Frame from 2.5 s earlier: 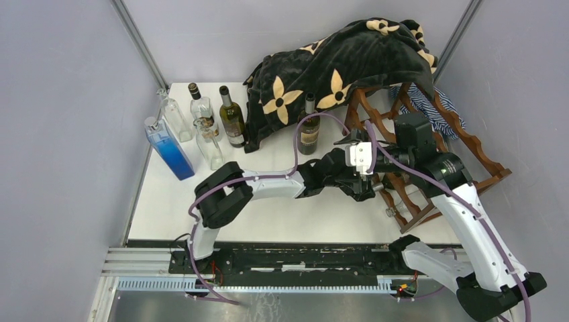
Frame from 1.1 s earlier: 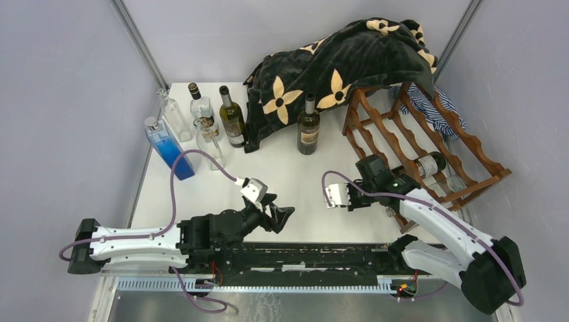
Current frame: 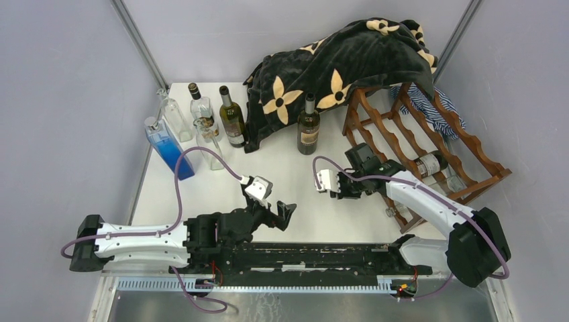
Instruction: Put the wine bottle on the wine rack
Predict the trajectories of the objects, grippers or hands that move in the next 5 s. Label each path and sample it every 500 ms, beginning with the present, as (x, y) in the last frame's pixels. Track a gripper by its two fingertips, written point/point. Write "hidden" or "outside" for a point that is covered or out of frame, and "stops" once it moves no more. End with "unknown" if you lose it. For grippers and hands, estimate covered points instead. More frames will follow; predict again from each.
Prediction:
dark green wine bottle with brown label: (309, 127) (309, 127) (309, 127) (309, 127) (309, 127) (307, 130) (303, 137) (299, 144) (293, 157) (285, 175) (291, 177)
robot's left gripper: (272, 190)/(295, 203) (269, 165)/(294, 174) (284, 125)/(309, 135) (283, 118)/(304, 127) (291, 113)/(309, 122) (298, 107)/(314, 114) (308, 102)/(319, 108) (309, 106)/(315, 110) (279, 133)/(285, 135) (266, 149)/(271, 150) (275, 153)/(280, 154)
robot's right gripper: (339, 196)/(338, 189) (336, 210)/(334, 198) (341, 205)/(339, 193) (343, 205)/(341, 192) (343, 205)/(341, 193) (343, 206)/(341, 193) (344, 207)/(342, 194) (342, 209)/(340, 196) (332, 216)/(327, 200) (312, 196)/(307, 173) (306, 200)/(303, 175)

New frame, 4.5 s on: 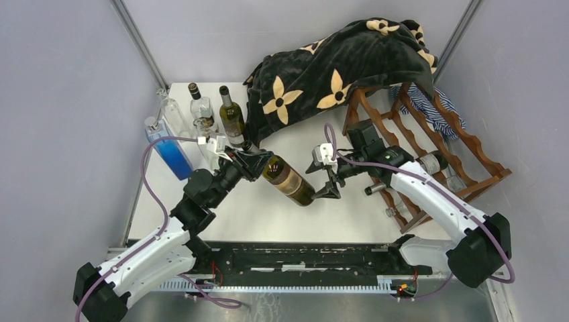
dark green wine bottle with brown label: (284, 176) (292, 177) (299, 179) (303, 185) (309, 188) (312, 189) (314, 189) (315, 188) (316, 188) (316, 192) (315, 196)
robot's left gripper: (266, 149)/(271, 151) (276, 153)/(280, 154) (280, 153)/(284, 154) (281, 154)/(286, 155) (262, 158)/(280, 161) (252, 173)/(272, 181) (277, 191)/(293, 200) (286, 203)/(298, 211) (292, 206)/(296, 209) (294, 210)/(298, 213) (290, 216)/(294, 219)
robot's right gripper: (311, 196)/(306, 173) (305, 200)/(303, 176) (302, 205)/(300, 182) (303, 203)/(301, 184) (310, 208)/(307, 187) (323, 200)/(316, 178) (327, 192)/(317, 171) (329, 191)/(318, 170) (330, 190)/(319, 169) (332, 196)/(320, 172) (324, 201)/(312, 174)

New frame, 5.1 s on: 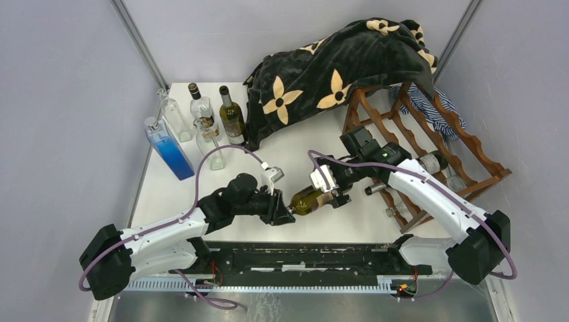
dark green wine bottle with brown label: (315, 197) (314, 195) (315, 193) (320, 191) (326, 188) (332, 185) (339, 183) stops
robot's left gripper: (290, 216)/(295, 219) (285, 218)/(290, 221) (286, 213)/(290, 218) (290, 209)/(294, 214) (295, 204)/(299, 209) (306, 196)/(310, 201) (310, 192)/(314, 197) (313, 182)/(317, 187) (311, 183)/(315, 188) stops
robot's right gripper: (324, 202)/(312, 175) (330, 199)/(326, 169) (327, 196)/(324, 167) (335, 175)/(334, 145) (347, 143)/(358, 114) (372, 120)/(394, 102) (372, 126)/(386, 115) (371, 127)/(379, 121) (364, 137)/(381, 120) (358, 143)/(363, 112) (339, 198)/(332, 171)

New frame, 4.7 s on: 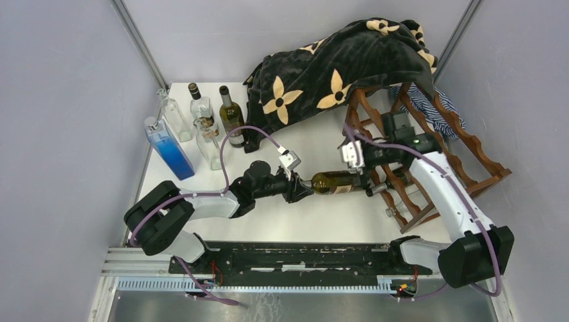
dark green wine bottle with brown label: (338, 182) (337, 182) (335, 183) (333, 185) (331, 187) (329, 188) (328, 187) (330, 186) (337, 172) (346, 166) (354, 164)
robot's left gripper: (310, 186)/(314, 191) (309, 189)/(313, 194) (308, 191)/(312, 195) (300, 192)/(312, 205) (301, 196)/(308, 203) (302, 205)/(304, 206) (300, 204)/(303, 206) (302, 203)/(304, 204) (311, 191)/(313, 192) (321, 185)/(323, 184) (332, 184)/(335, 184)
robot's right gripper: (343, 178)/(338, 149) (338, 197)/(333, 172) (336, 192)/(333, 173) (335, 195)/(332, 174) (331, 201)/(325, 180) (331, 200)/(325, 180) (331, 199)/(323, 174) (327, 185)/(317, 158) (333, 178)/(328, 149) (333, 175)/(330, 145) (334, 174)/(331, 144)

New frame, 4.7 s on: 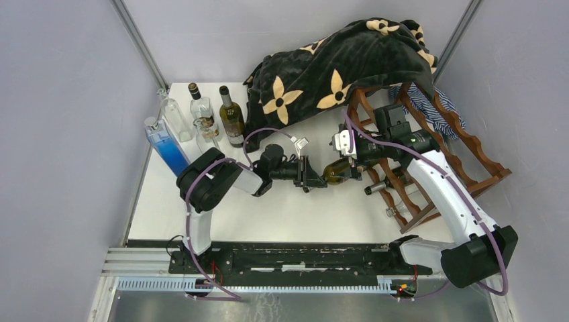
dark green wine bottle with brown label: (349, 165) (357, 163) (364, 161) (373, 157) (381, 155) (386, 153) (390, 151) (396, 148) (399, 146) stops
robot's left gripper: (325, 185)/(327, 185) (334, 183)/(337, 183) (341, 179)/(343, 179) (347, 176)/(350, 177) (352, 172)/(355, 173) (356, 169)/(359, 171) (361, 167)/(364, 169) (365, 167)/(368, 169) (369, 165)/(373, 167) (371, 167)/(375, 169) (368, 159)/(377, 164)

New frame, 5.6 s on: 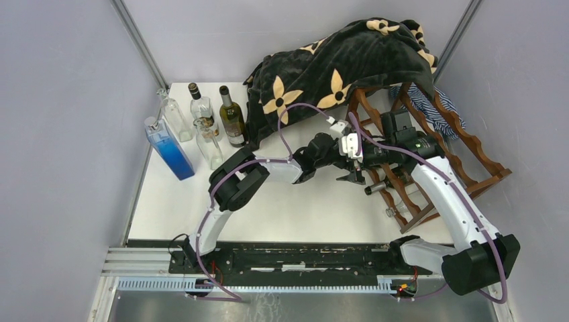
robot's left gripper: (353, 156)/(365, 161) (331, 160)/(342, 165) (298, 165)/(310, 171) (255, 174)/(276, 179) (248, 173)/(271, 177) (248, 174)/(272, 178) (260, 166)/(282, 173) (241, 119)/(269, 122) (186, 115)/(215, 111) (187, 123)/(213, 119) (191, 126)/(210, 123)
robot's right gripper: (337, 178)/(334, 148) (337, 178)/(335, 148) (339, 178)/(339, 151) (336, 175)/(336, 172) (347, 173)/(347, 172) (350, 173)/(351, 171) (328, 191)/(327, 180) (327, 203)/(324, 186) stops

